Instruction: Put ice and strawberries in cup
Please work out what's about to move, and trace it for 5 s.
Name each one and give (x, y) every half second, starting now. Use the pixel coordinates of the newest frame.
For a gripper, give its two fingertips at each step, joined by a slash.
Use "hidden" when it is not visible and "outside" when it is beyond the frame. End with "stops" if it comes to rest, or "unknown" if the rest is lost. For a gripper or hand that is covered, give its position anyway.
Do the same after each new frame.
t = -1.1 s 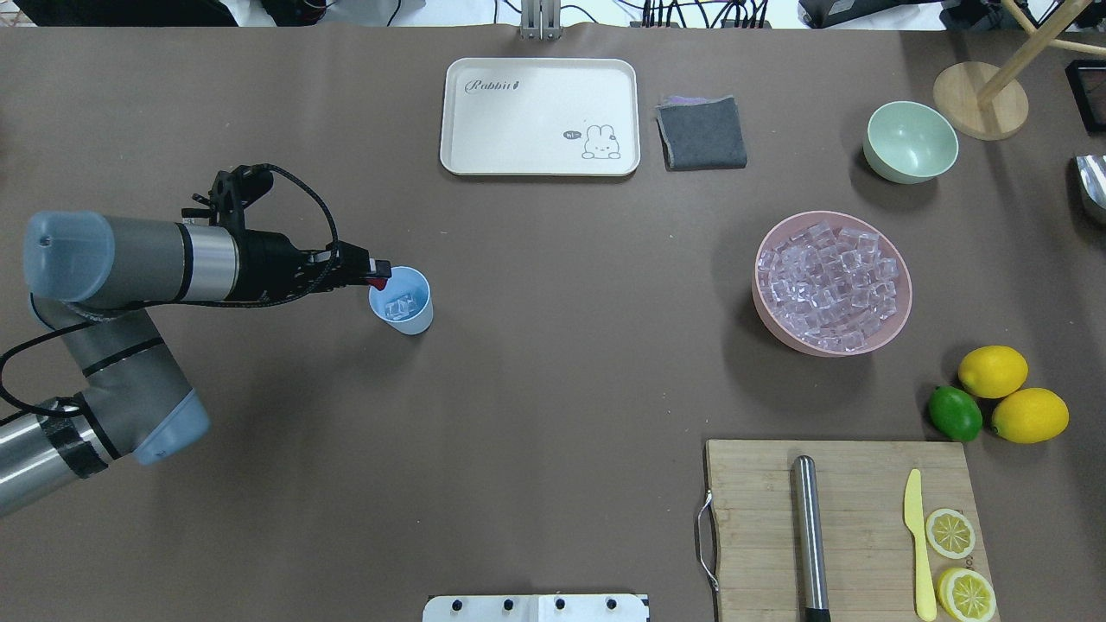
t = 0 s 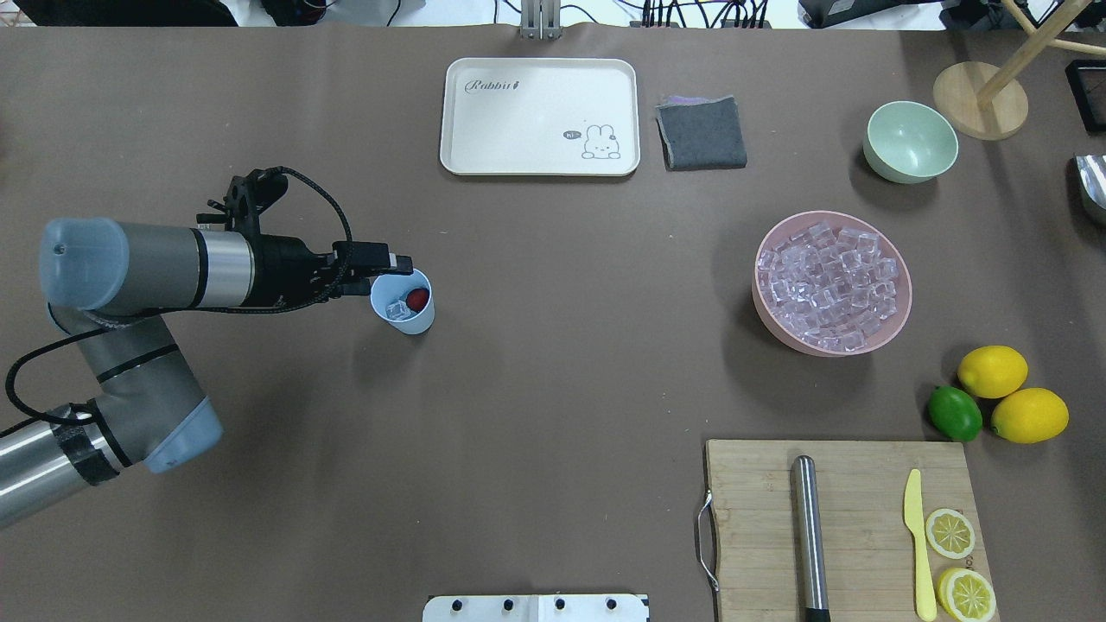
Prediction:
robot's left gripper: (372, 286)/(410, 268) (290, 263)/(328, 245) (77, 241)/(118, 238) outside outside outside outside outside outside outside outside

